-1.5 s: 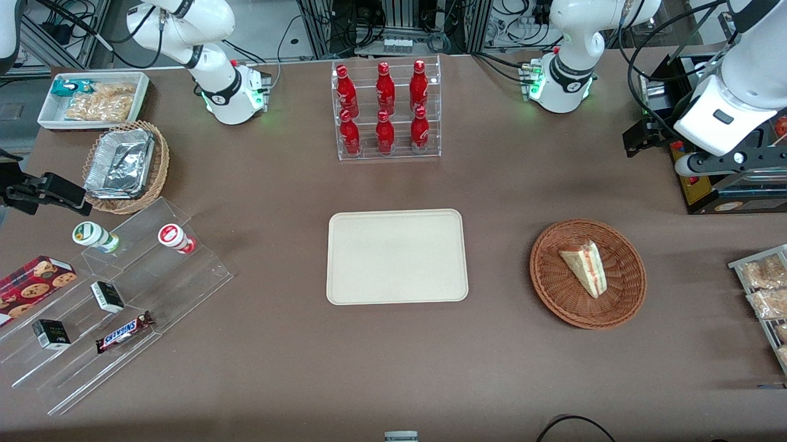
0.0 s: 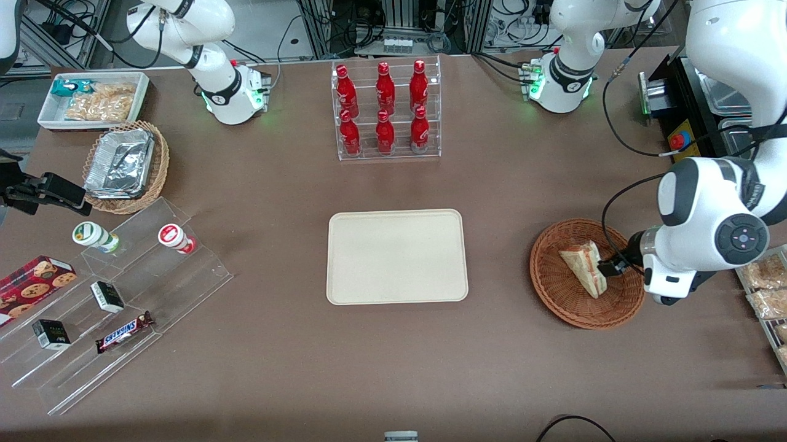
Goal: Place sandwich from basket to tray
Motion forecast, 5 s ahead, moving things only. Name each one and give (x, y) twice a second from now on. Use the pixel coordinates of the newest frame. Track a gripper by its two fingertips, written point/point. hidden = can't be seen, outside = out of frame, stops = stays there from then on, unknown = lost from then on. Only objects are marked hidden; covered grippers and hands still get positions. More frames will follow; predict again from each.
wrapped triangular sandwich: (585, 266) (585, 266) (585, 266) (570, 266) (541, 266) (468, 256) (410, 253) (400, 254) (398, 255) hidden (398, 255)
gripper: (603, 263)/(633, 241) (589, 272)/(613, 249) (573, 273)/(594, 252) (573, 268)/(583, 258) (549, 259)/(559, 254) (462, 237)/(469, 236) (408, 237)/(414, 236) (400, 246)/(407, 244) (390, 250)/(415, 244) (397, 252)/(431, 243) (486, 239)/(528, 230)

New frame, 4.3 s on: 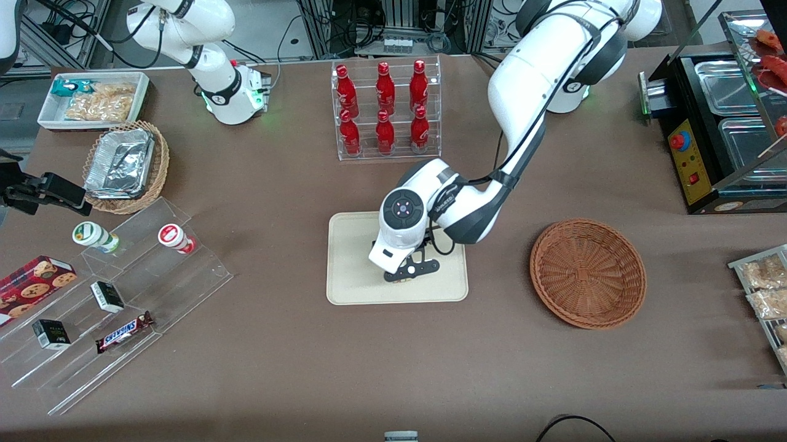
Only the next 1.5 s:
gripper: (389, 254)/(422, 246) (446, 245)/(486, 235) (565, 218)/(609, 211) (612, 178)/(660, 169)

